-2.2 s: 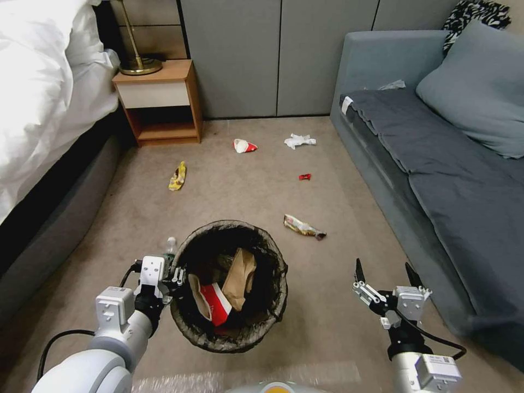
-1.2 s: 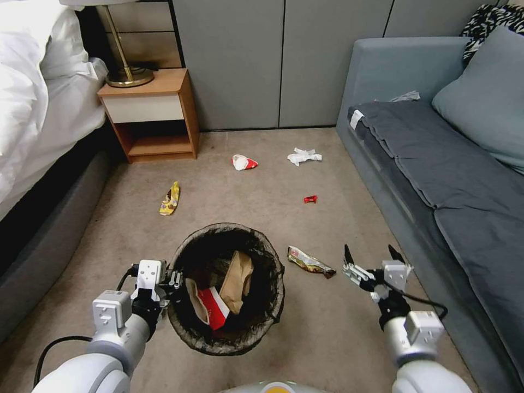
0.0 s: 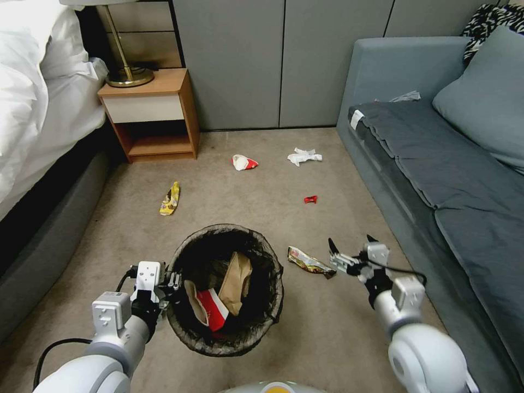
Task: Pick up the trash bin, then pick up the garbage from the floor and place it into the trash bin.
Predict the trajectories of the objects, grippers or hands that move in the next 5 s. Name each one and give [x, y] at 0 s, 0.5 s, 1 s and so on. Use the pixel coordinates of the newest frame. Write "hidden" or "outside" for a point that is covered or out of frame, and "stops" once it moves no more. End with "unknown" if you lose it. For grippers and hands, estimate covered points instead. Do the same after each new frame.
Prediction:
robot's right gripper: [351, 242] [335, 239] [324, 243] [320, 254] [314, 257] [306, 260] stops

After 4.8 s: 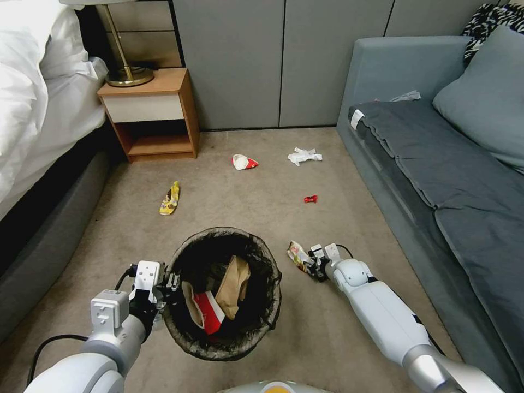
silver and gold snack wrapper: [305, 261] [302, 257] [302, 241] [302, 218] [282, 228] [252, 254] [230, 268] [223, 279] [221, 291] [220, 291] [220, 287]
robot's right gripper: [309, 261] [310, 257] [313, 250] [314, 220] [295, 229] [269, 259] [247, 269] [241, 271] [248, 268] [302, 221] [375, 225]

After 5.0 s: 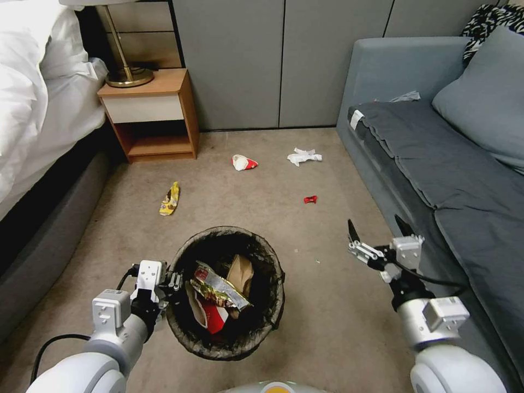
small red candy wrapper: [310, 199] [312, 210] [315, 226] [318, 246] [323, 271] [328, 296] [330, 306] stops
crumpled white tissue: [305, 156] [305, 164] [307, 175] [309, 188] [313, 203] [316, 217] [317, 223] stops
robot's right gripper: [375, 225] [383, 241] [379, 247] [377, 249] [374, 250] [372, 251] [357, 272] [347, 285] [335, 294] [333, 303] [332, 303]

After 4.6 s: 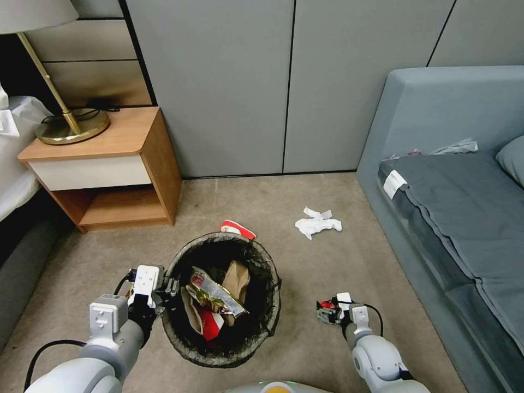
small red candy wrapper: [330, 306] [330, 306] [329, 307] [328, 308] [330, 306] [333, 288] [320, 262] [282, 260] [250, 272] [227, 290] [224, 312]
robot's right gripper: [333, 303] [331, 304] [329, 303] [329, 305] [330, 306] [345, 278] [325, 257] [290, 253] [252, 266] [231, 283] [228, 280]

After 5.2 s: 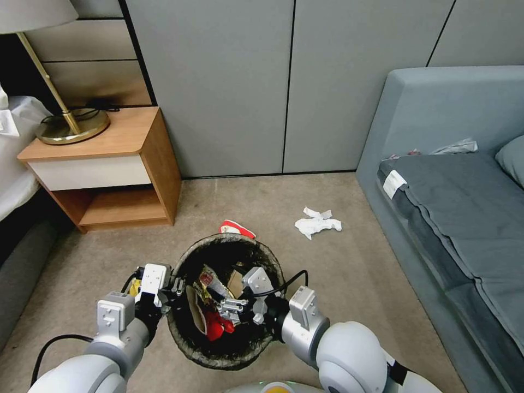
crumpled white tissue: [317, 223] [317, 223] [317, 223] [317, 224] [317, 230] [320, 244] [322, 256] stops
robot's right gripper: [227, 282] [261, 242] [338, 209] [381, 236] [382, 245] [379, 247] [373, 251] [352, 247] [336, 250] [322, 248] [326, 254]

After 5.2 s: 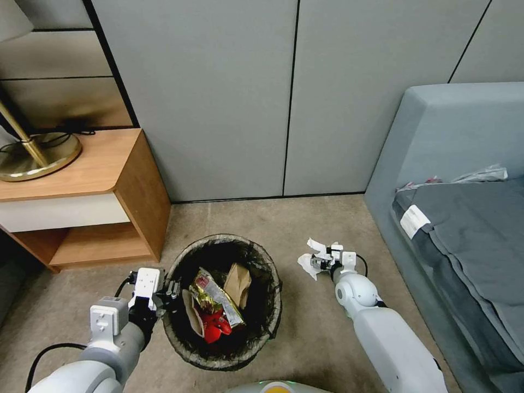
crumpled white tissue: [322, 260] [322, 260] [322, 259] [323, 259] [326, 236] [322, 211] [284, 207] [246, 232] [230, 265] [220, 286] [228, 293]
robot's right gripper: [327, 257] [327, 263] [327, 266] [326, 268] [329, 253] [328, 211] [294, 209] [251, 240] [234, 284] [220, 302] [220, 298]

